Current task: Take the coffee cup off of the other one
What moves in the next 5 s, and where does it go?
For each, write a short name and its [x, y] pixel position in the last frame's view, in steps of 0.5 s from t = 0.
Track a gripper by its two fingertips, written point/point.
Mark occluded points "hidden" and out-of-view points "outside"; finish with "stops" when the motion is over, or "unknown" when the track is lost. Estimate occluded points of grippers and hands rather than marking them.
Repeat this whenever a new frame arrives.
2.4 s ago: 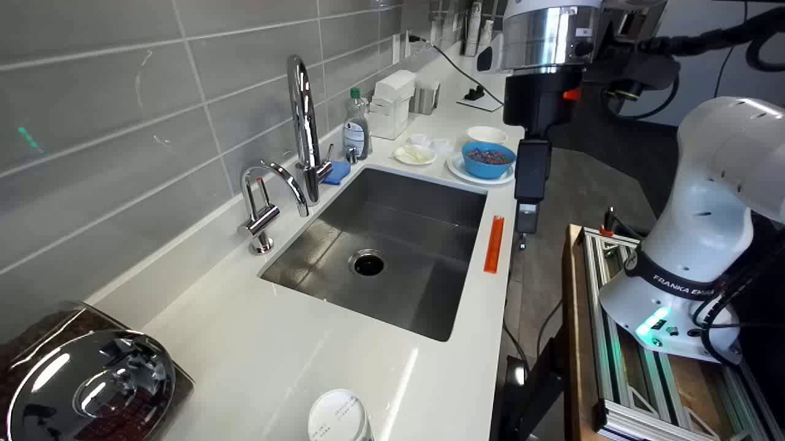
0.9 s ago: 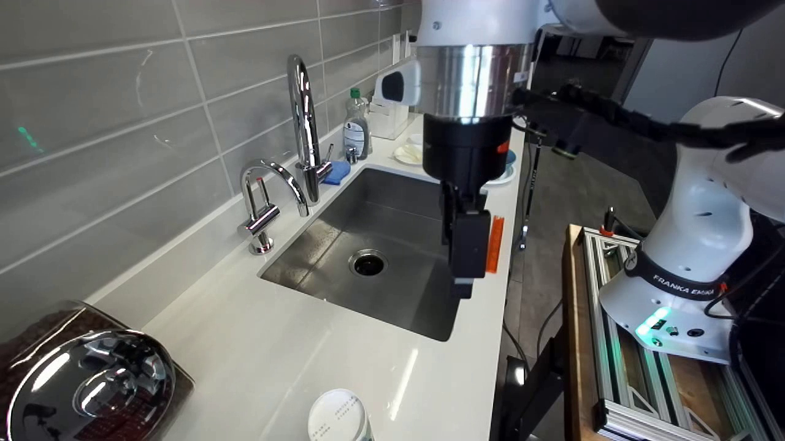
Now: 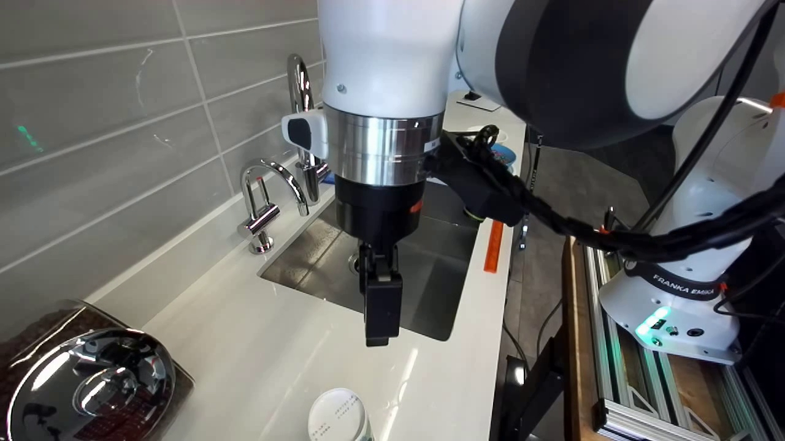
patterned paper coffee cup: [341, 434] [341, 434] [341, 434] [340, 434] [333, 435] [326, 437] [316, 432] [301, 416] [288, 397] [284, 379] [290, 359]
gripper: [370, 278]/[376, 339] [353, 285]/[354, 347] [334, 315]/[334, 384] [330, 344]/[332, 407] [328, 373]/[328, 402] [324, 388]/[324, 390] [311, 379]/[311, 380] [299, 352]/[299, 353] [288, 330]/[288, 331] [285, 312]/[285, 313] [297, 287]/[297, 289]

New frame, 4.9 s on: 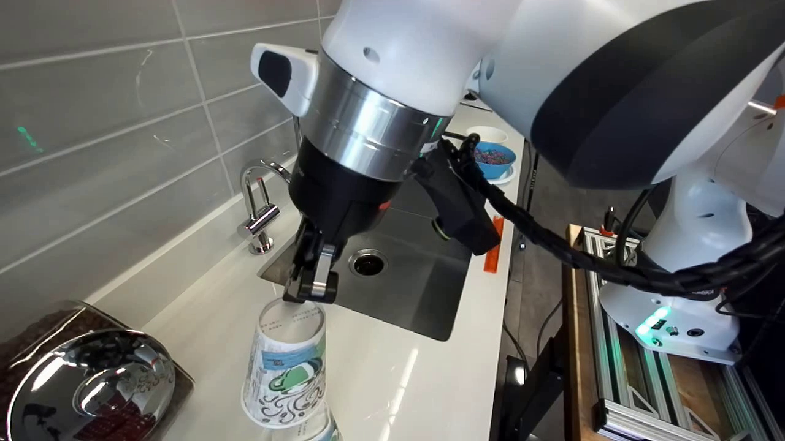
patterned paper coffee cup: [286, 365] [302, 344] [319, 323] [334, 308] [343, 319] [349, 333] [345, 344] [341, 355] [343, 354] [346, 349] [346, 348]
gripper: [293, 294]/[293, 296] [313, 269]/[312, 271] [328, 251]/[328, 252] [340, 249]/[340, 250] [346, 266]/[345, 267] [350, 284]/[349, 285] [348, 294]/[347, 295] [341, 305]/[341, 306] [340, 312]/[339, 316] [343, 294]/[329, 332] [337, 280]/[314, 335]

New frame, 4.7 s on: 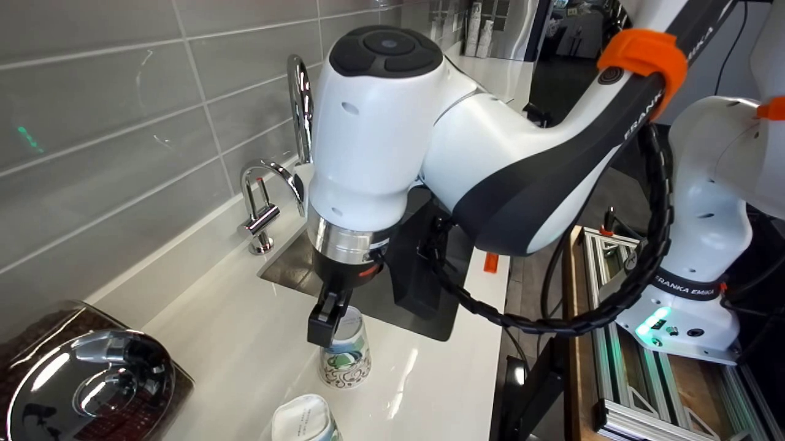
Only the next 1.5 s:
gripper: [343, 288]/[325, 335] [335, 276]/[310, 331] [336, 275]/[312, 333] [339, 269]/[319, 329]

